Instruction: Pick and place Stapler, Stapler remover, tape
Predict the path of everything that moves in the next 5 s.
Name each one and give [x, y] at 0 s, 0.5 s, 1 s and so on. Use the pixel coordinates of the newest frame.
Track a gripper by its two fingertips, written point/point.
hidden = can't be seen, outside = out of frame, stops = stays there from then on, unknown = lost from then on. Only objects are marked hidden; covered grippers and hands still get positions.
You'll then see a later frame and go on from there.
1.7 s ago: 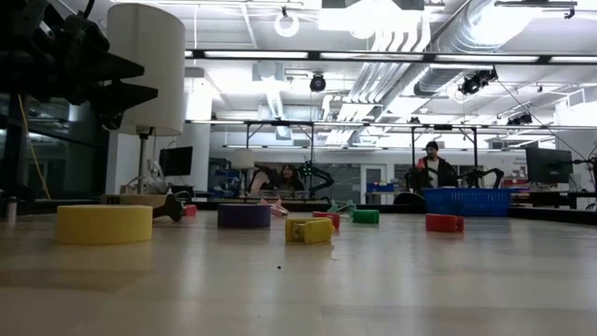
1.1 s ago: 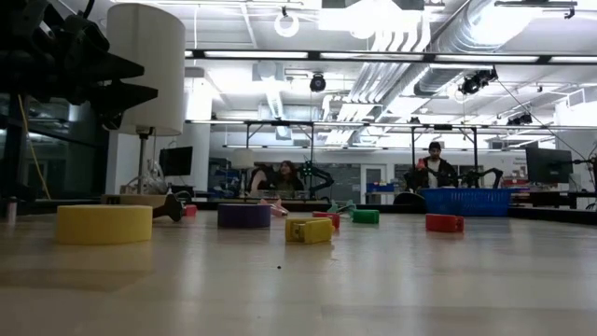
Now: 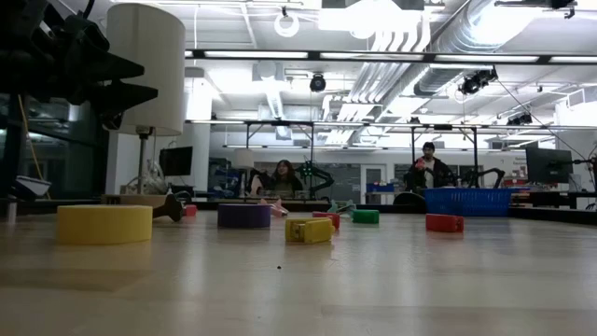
robot's right gripper: outside [496, 101]/[508, 114] [416, 124]/[441, 132] [378, 127]/[400, 135] [343, 160]/[364, 167] [321, 179]/[349, 182] [321, 203]/[350, 203] [330, 207]/[357, 207] [332, 212]/[355, 213] [337, 212]/[352, 212] [344, 211]/[350, 211]

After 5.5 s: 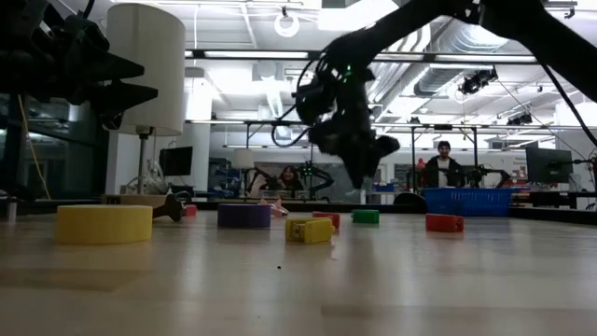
pale green staple remover: [360, 189] [421, 148] hidden hidden hidden hidden hidden hidden hidden hidden hidden
robot's right gripper: [367, 185]/[372, 185] [421, 141]/[424, 143] [584, 122]/[583, 126] outside outside outside outside outside outside outside outside

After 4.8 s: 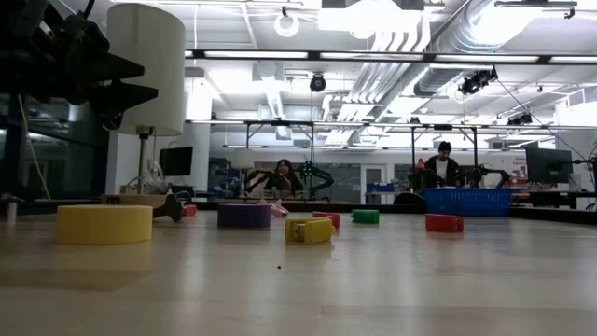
robot's right gripper: outside outside [580, 140]/[532, 158] [443, 151]/[451, 162] [426, 180]/[445, 188] [432, 211]/[459, 217] [433, 228]/[461, 232] [440, 230]/[465, 233] [444, 232]/[466, 233] [436, 230]/[465, 234] [436, 230]/[461, 233]

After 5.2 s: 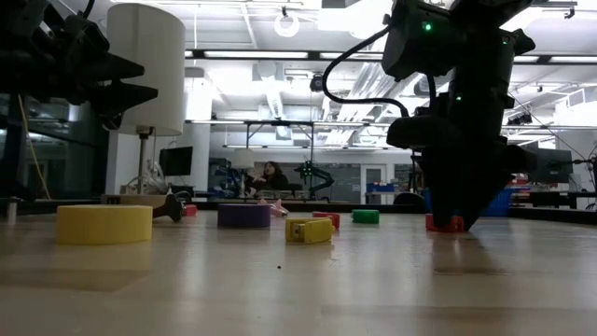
red mini stapler: [444, 223] [446, 223] [347, 216] [342, 216] [342, 216] [342, 216] [342, 216] [342, 216] [349, 215] [341, 214] [341, 214]
green mini stapler: [366, 217] [366, 217] [329, 213] [320, 212] stops
robot's right gripper: [443, 231]/[463, 233] [455, 233]/[464, 234] [463, 233]/[463, 233] [438, 224]/[442, 225] [360, 187]/[379, 197] [340, 206]/[360, 213] [338, 213]/[358, 215] [346, 217]/[357, 218] [350, 219]/[351, 219] [353, 219]/[354, 219] [360, 185]/[356, 185]

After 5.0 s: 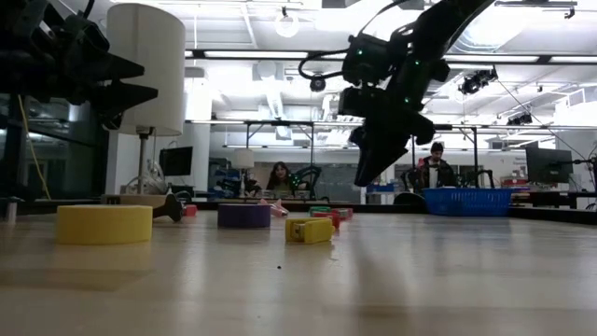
red mini stapler: [341, 214] [341, 214] [341, 214] [342, 214] [346, 214] [350, 214] [317, 165] [285, 116] [256, 72] [241, 48] [234, 30]
robot's left gripper: [155, 94]/[141, 74] [155, 95]/[141, 74] [155, 95]/[141, 74] [155, 94]/[141, 74] [155, 94]/[141, 74] [155, 95]/[141, 74] [155, 95]/[141, 74] [155, 95]/[143, 75] [162, 90]/[157, 68] [162, 88]/[158, 64] [161, 81]/[154, 55]
robot's right gripper: [360, 185]/[356, 185] [360, 197]/[339, 184] [352, 214]/[329, 205] [353, 215]/[334, 209] [350, 220]/[336, 216] [348, 222]/[342, 220] [339, 197]/[337, 197] [276, 98]/[276, 100] [246, 64]/[246, 67] [231, 31]/[231, 35] [227, 24]/[228, 28]

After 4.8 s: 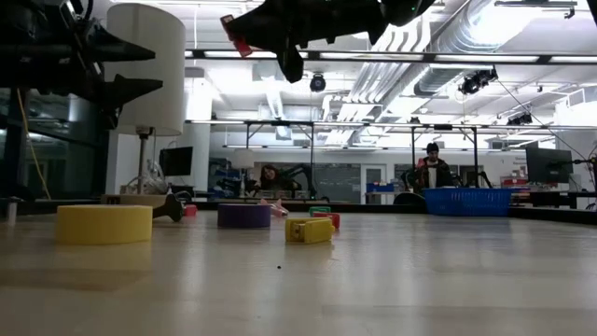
red mini stapler: [236, 35] [231, 21] [231, 11] [231, 5] [231, 5] [232, 5] [233, 6] [234, 7] [235, 9] [234, 14] [220, 26]
robot's left gripper: [161, 84]/[154, 58] [161, 57]/[152, 31] [175, 46]/[163, 9] [219, 32]/outside [242, 28]/outside [242, 24]/[241, 0] [241, 25]/[241, 2] [241, 15]/[241, 10] [241, 15]/[241, 10] [241, 17]/[241, 13] [232, 33]/[232, 29]
robot's right gripper: [229, 26]/[229, 30] [225, 11]/[225, 15] outside/[225, 2] outside outside/[226, 0] outside outside outside/[226, 1] outside/[226, 4] outside/[234, 5] [276, 8]/[277, 17]

